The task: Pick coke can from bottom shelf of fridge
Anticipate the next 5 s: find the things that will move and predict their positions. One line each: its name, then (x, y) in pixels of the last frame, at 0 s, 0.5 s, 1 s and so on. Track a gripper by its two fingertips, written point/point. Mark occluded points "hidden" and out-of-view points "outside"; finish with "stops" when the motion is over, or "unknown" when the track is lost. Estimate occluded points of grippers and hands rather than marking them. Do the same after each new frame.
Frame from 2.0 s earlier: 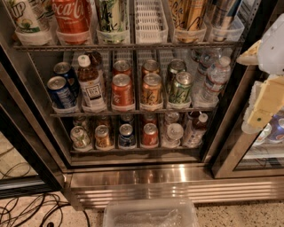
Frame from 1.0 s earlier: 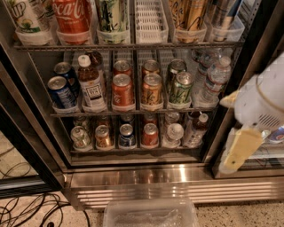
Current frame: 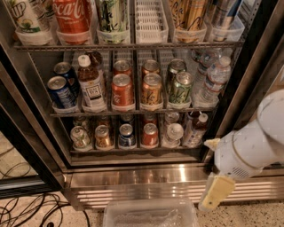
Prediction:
robot gripper with yellow fingers: (202, 209)/(204, 143) (184, 220)/(189, 158) (173, 221)/(180, 163) (166, 219)/(177, 164) (159, 221)/(177, 166) (147, 204)/(172, 158) (140, 190)/(171, 151) (135, 182)/(172, 149) (133, 176)/(174, 149) (134, 171)/(172, 148) (134, 166)/(170, 147)

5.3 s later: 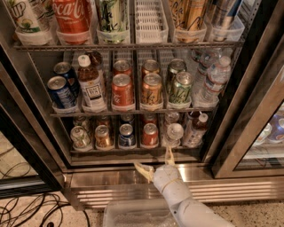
robot gripper with yellow fingers: (134, 163)/(169, 146) (138, 153)/(162, 142) (139, 148)/(160, 140) (139, 146)/(161, 138) (137, 144)/(161, 134) (136, 140)/(160, 131) (136, 137)/(159, 129) (136, 136)/(159, 129) (137, 134)/(160, 129) stops

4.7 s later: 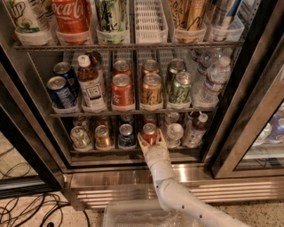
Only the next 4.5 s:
red coke can: (150, 135) (149, 135) (150, 136) (152, 137) (154, 138) (156, 144) (156, 146) (160, 154) (153, 168) (147, 176)
red coke can: (150, 121) (150, 121) (150, 123) (150, 127) (150, 130) (150, 135) stops
robot gripper with yellow fingers: (138, 133)/(159, 128) (138, 133)/(159, 128) (139, 134)/(160, 129) (141, 136)/(162, 130) (143, 138)/(164, 132) (145, 143)/(165, 135) (145, 146)/(165, 137) (149, 155)/(169, 144) (141, 170)/(161, 156) (136, 180)/(155, 164)

